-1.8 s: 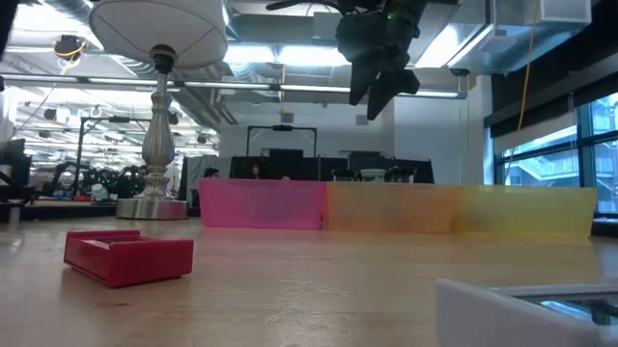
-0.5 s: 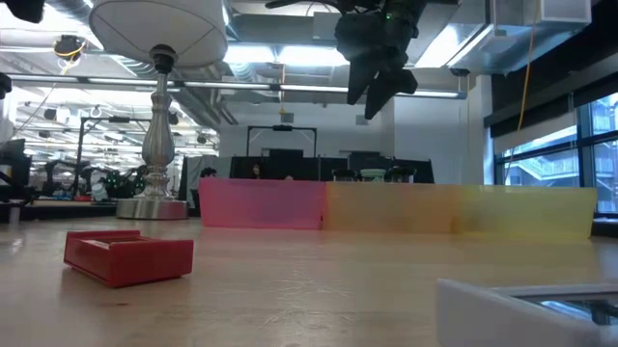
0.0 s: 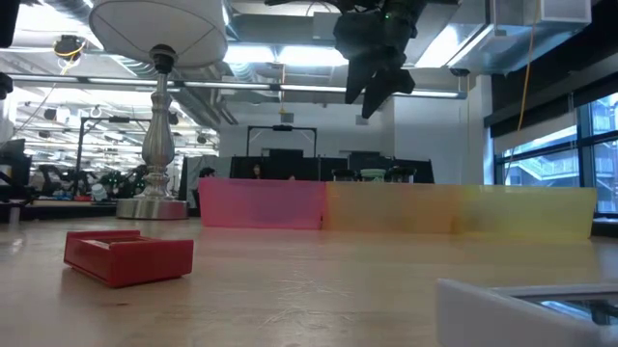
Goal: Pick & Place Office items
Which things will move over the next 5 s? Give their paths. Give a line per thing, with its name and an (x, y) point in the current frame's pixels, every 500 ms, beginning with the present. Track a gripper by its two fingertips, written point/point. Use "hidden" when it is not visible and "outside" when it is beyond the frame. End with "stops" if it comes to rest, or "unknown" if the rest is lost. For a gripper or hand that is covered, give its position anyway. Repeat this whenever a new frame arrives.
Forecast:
robot's left gripper: outside outside/(18, 33) outside/(12, 42) outside outside outside (39, 67)/(77, 45) outside outside outside outside
robot's right gripper: (349, 102)/(365, 117) (346, 101)/(362, 116) (346, 101)/(362, 116) (346, 101)/(361, 116) (346, 101)/(361, 116) (346, 101)/(361, 116) (344, 97)/(359, 114) (296, 40)/(303, 67) outside outside outside

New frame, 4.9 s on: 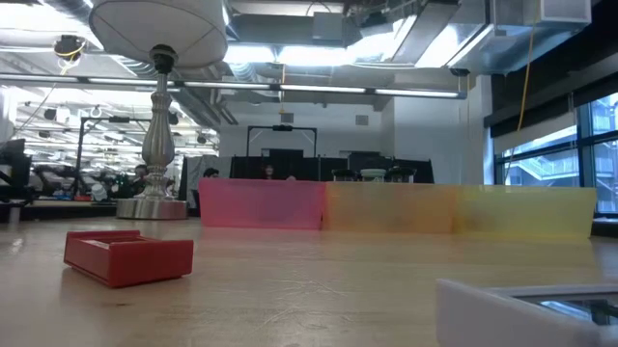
clear and black stamp: hidden hidden hidden (372, 164) (391, 194) (404, 206) stops
robot's right gripper: outside outside (344, 34)/(338, 44) (387, 155)/(384, 153) (412, 190)/(403, 187) (420, 192)/(409, 188) (406, 152)/(398, 147) (380, 53)/(379, 75) (379, 37)/(381, 66) (377, 19)/(378, 54) (376, 10)/(375, 48)

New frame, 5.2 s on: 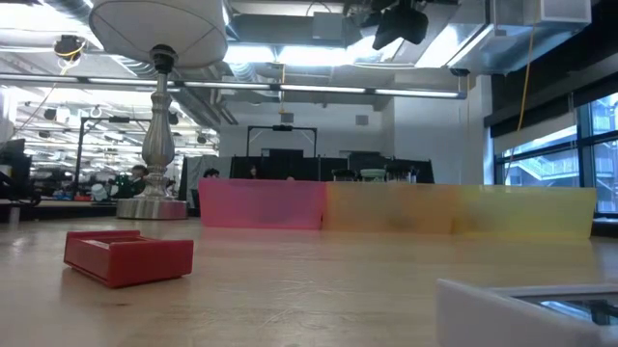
robot's right gripper: (375, 10)/(375, 48) (374, 8)/(372, 46) outside outside outside outside outside outside (438, 49)/(437, 53) (506, 172)/(510, 172) (522, 205)/(527, 200)

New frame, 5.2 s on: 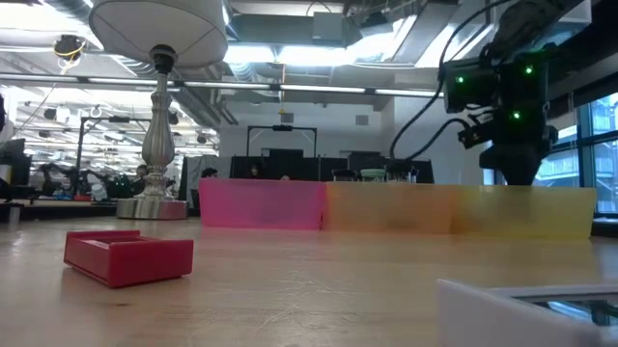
red rectangular stamp: (128, 258) (128, 258) (128, 258) (128, 258) (128, 258) (129, 255) (134, 237) (167, 224) (219, 214) (271, 203) (274, 207)
robot's left gripper: outside outside (250, 9)/outside (210, 105)/(128, 73) (186, 225)/(75, 239) (176, 242)/(70, 254) (138, 268)/(78, 278) (242, 145)/(233, 142) (292, 130)/(297, 129) (278, 197)/(284, 196) (277, 203)/(284, 202)
robot's right gripper: (519, 204)/(524, 197) (481, 162)/(495, 156) (460, 107)/(478, 113) (458, 100)/(477, 109) (458, 100)/(476, 109) (458, 100)/(475, 108) (458, 100)/(474, 108) (457, 99)/(473, 107) (449, 96)/(463, 104) (445, 93)/(458, 101) (441, 91)/(455, 100)

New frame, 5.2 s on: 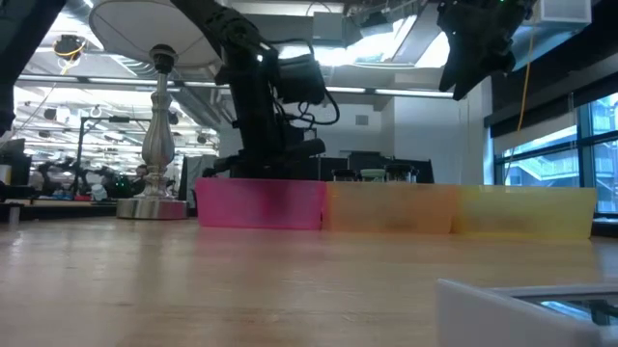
red stamp with rounded corners: hidden hidden hidden hidden hidden hidden hidden hidden (8, 277) (13, 276) (126, 131)
robot's left gripper: (274, 213)/(281, 212) (272, 219)/(283, 218) (285, 172)/(300, 165) (316, 75)/(326, 55) (267, 15)/outside outside outside outside outside outside (121, 144)/outside
robot's right gripper: (441, 91)/(455, 100) (441, 91)/(455, 100) (441, 91)/(455, 100) (442, 88)/(455, 101) (443, 85)/(456, 101) (445, 86)/(453, 100) (442, 89)/(455, 103) (438, 105)/(453, 118) (438, 115)/(451, 126) (438, 115)/(451, 126) (437, 108)/(450, 125)

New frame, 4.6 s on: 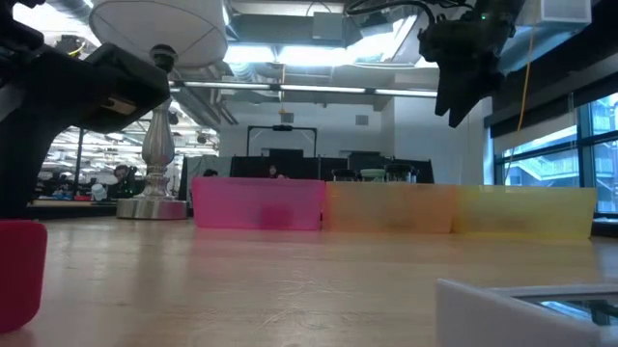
red stamp with rounded corners: (14, 276) (154, 94) (292, 54) (336, 37) (360, 27) (374, 19) (383, 18) (391, 22) (455, 104) (490, 150) (506, 184)
robot's left gripper: outside (171, 111)/(91, 97) (289, 52)/(302, 43) (311, 50)/(326, 48) (346, 28)/(362, 27) (350, 23)/(361, 29) (368, 6)/(379, 13) (367, 5)/(385, 6) (362, 15)/outside stops
robot's right gripper: (438, 115)/(451, 126) (430, 98)/(442, 120) (397, 8)/(397, 59) outside/(381, 42) outside/(381, 54) (364, 1)/(379, 49) (369, 12)/(374, 32) (375, 16)/(380, 36) (439, 111)/(446, 119) (488, 154)/(495, 155) (501, 190)/(507, 191)

